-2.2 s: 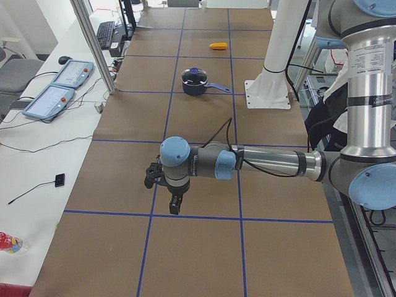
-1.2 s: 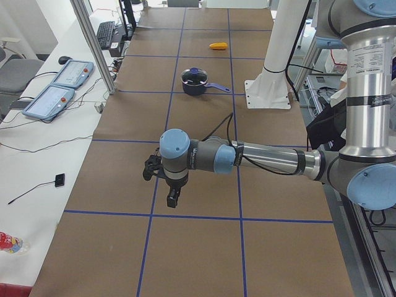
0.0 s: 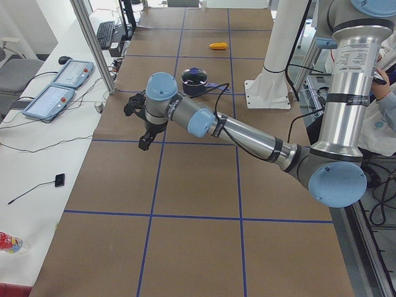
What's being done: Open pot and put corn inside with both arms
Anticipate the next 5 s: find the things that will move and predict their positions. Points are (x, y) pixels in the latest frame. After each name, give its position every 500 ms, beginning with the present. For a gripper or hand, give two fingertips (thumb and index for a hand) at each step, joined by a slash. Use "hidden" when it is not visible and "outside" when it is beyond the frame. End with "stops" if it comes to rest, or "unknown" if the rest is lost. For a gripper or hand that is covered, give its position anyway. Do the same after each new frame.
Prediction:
glass lid with blue knob: (194, 76) (194, 76) (194, 76) (194, 76) (194, 76) (194, 76) (194, 76) (195, 75) (195, 74) (194, 82) (190, 107)
human hand on the left: outside outside (362, 61)/(353, 67) (363, 60)/(354, 67) (364, 60)/(354, 67) (364, 60)/(355, 66) (357, 58)/(350, 58) (348, 75)/(342, 76) (340, 92)/(335, 95) (334, 103)/(330, 106) outside
human hand on the right: (378, 69)/(369, 71) (377, 69)/(365, 68) (376, 69)/(361, 65) (377, 69)/(360, 64) (378, 69)/(361, 64) (379, 69)/(362, 64) (379, 70)/(361, 66) stops
robot's left gripper: (146, 147)/(159, 131) (149, 117)/(158, 102) (165, 92)/(169, 80) (180, 71)/(180, 61) (192, 69)/(191, 60) (194, 74)/(193, 66) (194, 76)/(193, 68) (194, 77)/(193, 69) (194, 77)/(193, 71) (195, 71)/(194, 64) (187, 82)/(189, 75)

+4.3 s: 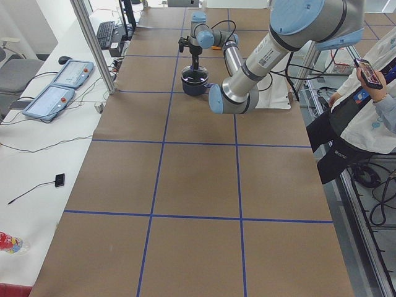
glass lid with blue knob: (195, 74) (191, 98) (187, 123) (183, 148) (190, 172) (195, 193) stops
robot's left gripper: (194, 74)/(194, 67) (192, 73)/(193, 66) (176, 102)/(181, 95) (179, 147)/(186, 138) (191, 178)/(198, 168) (191, 194)/(197, 183) (190, 195)/(199, 180) (186, 181)/(194, 165) (170, 169)/(179, 153) (164, 169)/(175, 154) (165, 170)/(176, 154)
robot's right gripper: (192, 5)/outside (192, 5)/(191, 0) (192, 7)/(191, 2) (191, 9)/(190, 4) (191, 10)/(190, 5) (191, 10)/(190, 5) (191, 11)/(190, 6) (193, 12)/(193, 8) (204, 24)/(203, 21) (211, 38)/(211, 34) (215, 42)/(214, 37)

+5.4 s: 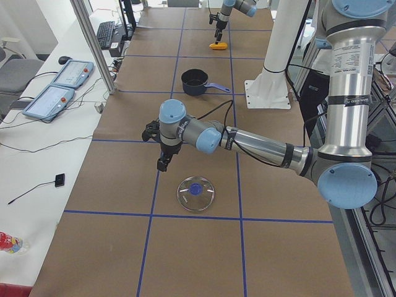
yellow corn cob: (218, 46) (218, 46) (217, 45) (210, 48) (199, 55) (195, 66) (194, 79) stops
robot's left gripper: (164, 170)/(175, 154) (164, 170)/(175, 154) (164, 170)/(175, 154) (164, 170)/(175, 155) (165, 171)/(176, 155) (165, 172)/(176, 156) (167, 174)/(178, 158) (170, 177)/(180, 161) (176, 186)/(183, 168) (181, 199)/(190, 179) (185, 205)/(193, 184)
robot's right gripper: (216, 46)/(215, 39) (217, 50)/(216, 43) (216, 49)/(216, 46) (205, 49)/(206, 47) (194, 57)/(195, 53) (191, 71)/(192, 67) (187, 77)/(189, 72) (181, 70)/(184, 63) (171, 50)/(173, 43) (175, 29)/(174, 22) (192, 11)/(191, 6)

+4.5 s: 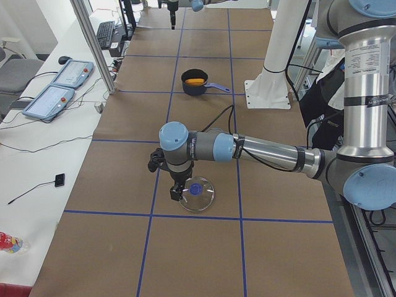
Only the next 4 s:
robot's left gripper: (180, 198)/(189, 178) (185, 205)/(193, 184) (182, 210)/(191, 190) (182, 209)/(191, 189) (187, 208)/(193, 186) (193, 214)/(199, 192) stops
robot's right gripper: (174, 30)/(173, 24) (190, 12)/(189, 7) (203, 4)/outside stops

